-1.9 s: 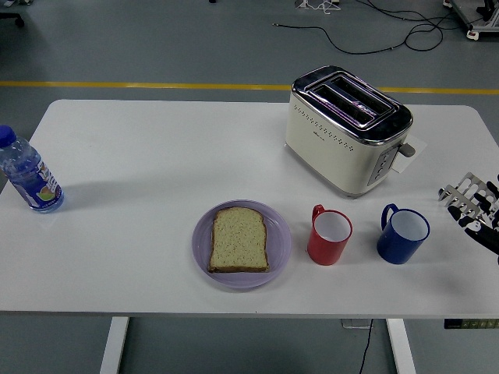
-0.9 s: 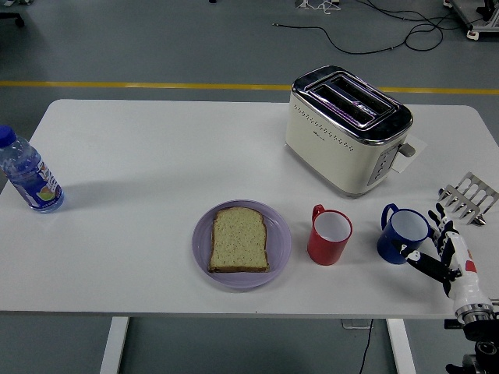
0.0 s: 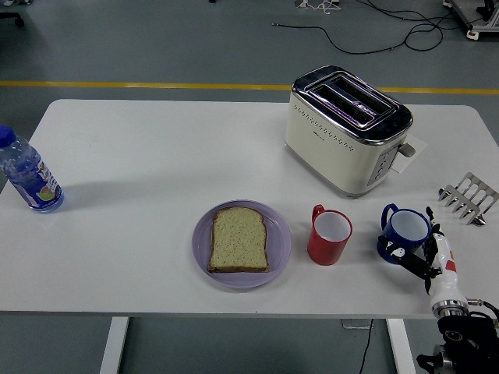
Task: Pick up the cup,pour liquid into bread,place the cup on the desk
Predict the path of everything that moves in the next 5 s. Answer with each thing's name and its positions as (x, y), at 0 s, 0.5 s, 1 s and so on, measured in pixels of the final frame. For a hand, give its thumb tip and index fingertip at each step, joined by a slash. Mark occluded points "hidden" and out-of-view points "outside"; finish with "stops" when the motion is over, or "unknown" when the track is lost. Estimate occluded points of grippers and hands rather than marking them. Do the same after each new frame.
blue mug: (402, 235) (403, 235) (405, 233) (411, 231) (417, 227) (428, 208) (426, 170) (401, 143) (346, 138) (305, 148) (284, 165)
five-fingered robot hand: (380, 238)/(428, 208) (380, 234)/(429, 207) (381, 232)/(428, 206) (389, 231)/(425, 209) (396, 225)/(430, 211) (405, 207)/(439, 188) (399, 173)/(436, 150) (374, 153)/(408, 122) (327, 159)/(347, 114) (297, 171)/(296, 123) (285, 186)/(265, 146)

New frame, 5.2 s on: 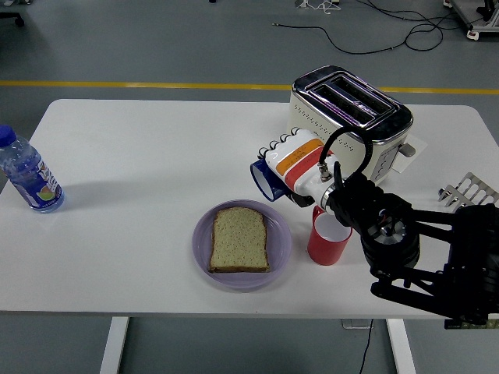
blue mug: (279, 172) (267, 184) (268, 191) (304, 151) (395, 112) (452, 130) (456, 164) (437, 194) (422, 211) (415, 221) (408, 230)
five-fingered robot hand: (284, 192)/(258, 157) (277, 204)/(246, 173) (272, 211)/(250, 172) (287, 172)/(301, 126) (372, 133)/(405, 91) (423, 136)/(464, 111) (428, 166)/(469, 148) (412, 197)/(450, 178) (398, 215)/(434, 196) (391, 225)/(427, 207) (385, 232)/(419, 215)

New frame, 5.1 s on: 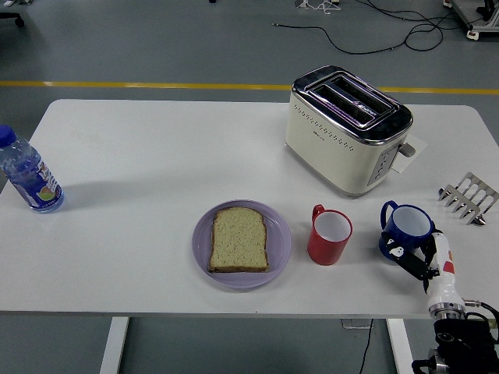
blue mug: (406, 231) (403, 236) (402, 236) (396, 237) stops
five-fingered robot hand: (384, 234)/(418, 217) (381, 238)/(415, 219) (379, 239)/(413, 219) (372, 241)/(407, 208) (376, 229)/(416, 191) (429, 188)/(443, 153) (493, 140)/(475, 110) (485, 153)/(472, 121) (492, 152)/(480, 120) (496, 152)/(484, 119) (497, 153)/(490, 118)

